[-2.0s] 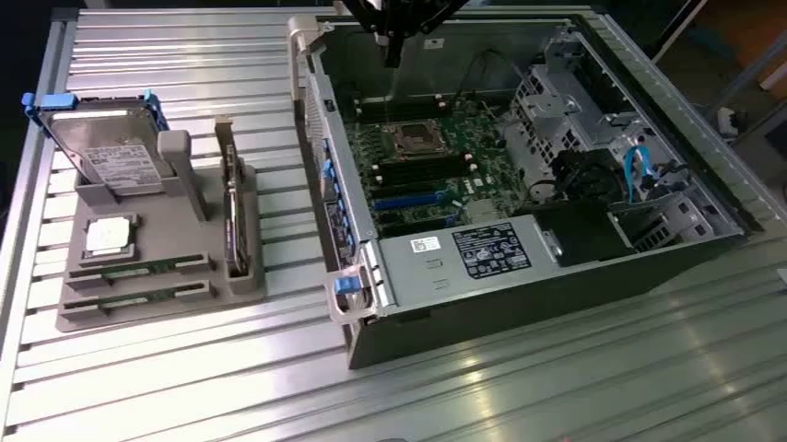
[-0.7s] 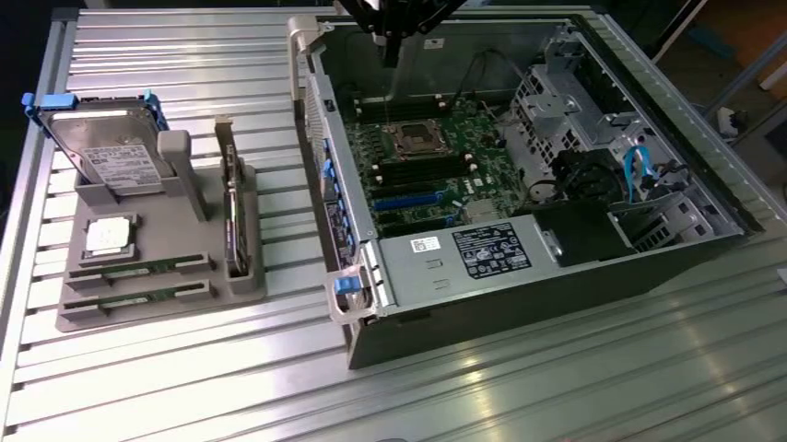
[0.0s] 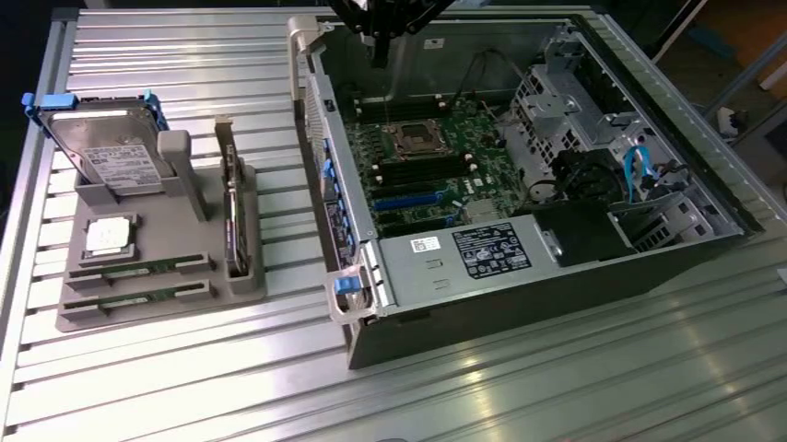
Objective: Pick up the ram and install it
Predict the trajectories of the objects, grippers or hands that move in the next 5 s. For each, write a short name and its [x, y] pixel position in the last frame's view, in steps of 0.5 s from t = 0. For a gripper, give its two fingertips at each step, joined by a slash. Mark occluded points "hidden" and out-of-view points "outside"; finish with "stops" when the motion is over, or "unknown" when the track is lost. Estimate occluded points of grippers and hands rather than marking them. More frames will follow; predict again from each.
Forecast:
robot gripper: [375, 68]/[382, 68] [364, 68]/[371, 68] [353, 69]/[359, 69] [342, 69]/[349, 69] [330, 70]/[337, 70] [314, 71]/[322, 71] [301, 71]/[309, 71] [288, 73]/[295, 72] [275, 74]/[282, 73] [258, 74]/[266, 74] [241, 75]/[248, 75]

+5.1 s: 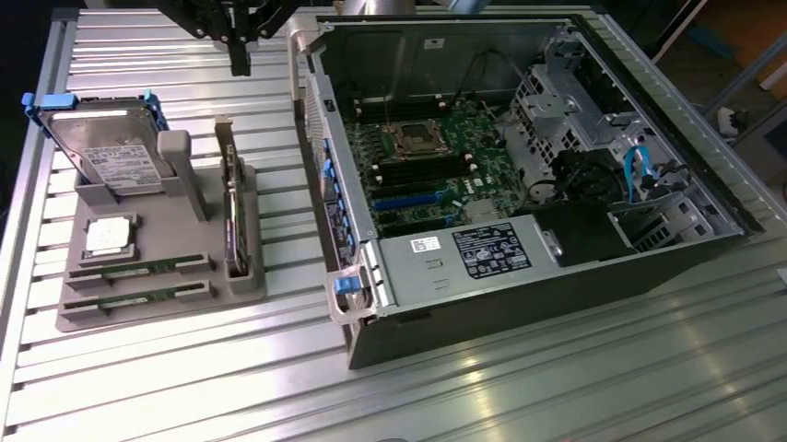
robot gripper: [237, 75]/[245, 75] [220, 76]/[227, 76] [196, 78]/[204, 77] [166, 80]/[174, 79] [146, 81]/[155, 81] [140, 81]/[149, 81] [134, 81]/[143, 81] [117, 83]/[126, 82] [108, 83]/[117, 82] stops

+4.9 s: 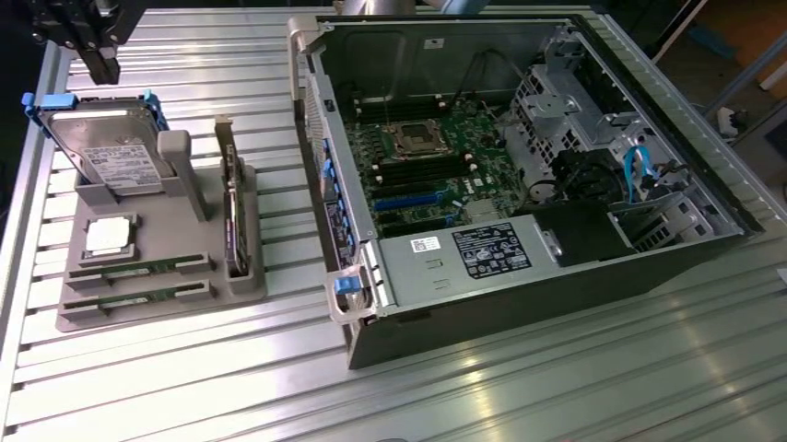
robot gripper: [103, 85]/[112, 83] [102, 88]/[110, 87] [100, 92]/[109, 91] [98, 97]/[107, 96] [96, 101]/[105, 100] [93, 106]/[102, 104] [91, 113]/[99, 112] [88, 120]/[97, 119] [85, 125]/[94, 124] stops

